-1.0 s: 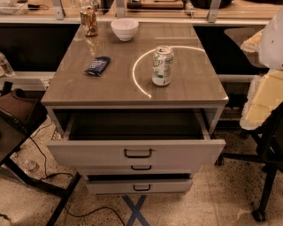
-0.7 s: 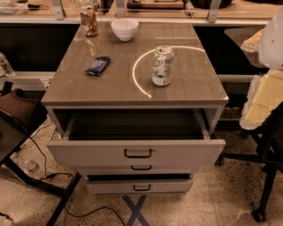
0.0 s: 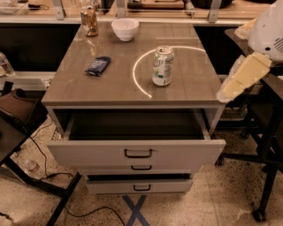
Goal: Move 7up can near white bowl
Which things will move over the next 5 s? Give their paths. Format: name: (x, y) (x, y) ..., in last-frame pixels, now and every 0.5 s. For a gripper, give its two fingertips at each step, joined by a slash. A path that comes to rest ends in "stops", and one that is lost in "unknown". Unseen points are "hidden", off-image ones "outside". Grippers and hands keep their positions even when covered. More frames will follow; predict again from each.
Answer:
white and green 7up can: (163, 66) (163, 66) (163, 66) (163, 66) (163, 66) (163, 66) (163, 66) (159, 68) (157, 68) (157, 59) (161, 31)
robot gripper: (222, 98)/(237, 33) (205, 95)/(229, 40) (189, 78)/(222, 31) (174, 64)/(213, 24) (160, 68)/(197, 30) (150, 71)/(183, 37) (146, 73)/(172, 47) (149, 67)/(162, 52) (148, 66)/(160, 52) (148, 57)/(160, 44) (151, 27)/(163, 17)

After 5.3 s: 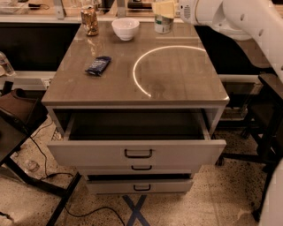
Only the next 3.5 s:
white and green 7up can: (164, 13) (160, 8) (164, 9) (162, 12) (160, 17) (160, 23) (159, 26) (158, 26)
robot gripper: (153, 8)/(166, 0) (150, 3)/(161, 0) (154, 3)/(166, 0) (153, 7)/(163, 1) (152, 13)/(161, 5) (151, 19)/(161, 12) (150, 23)/(160, 15) (149, 23)/(159, 16)

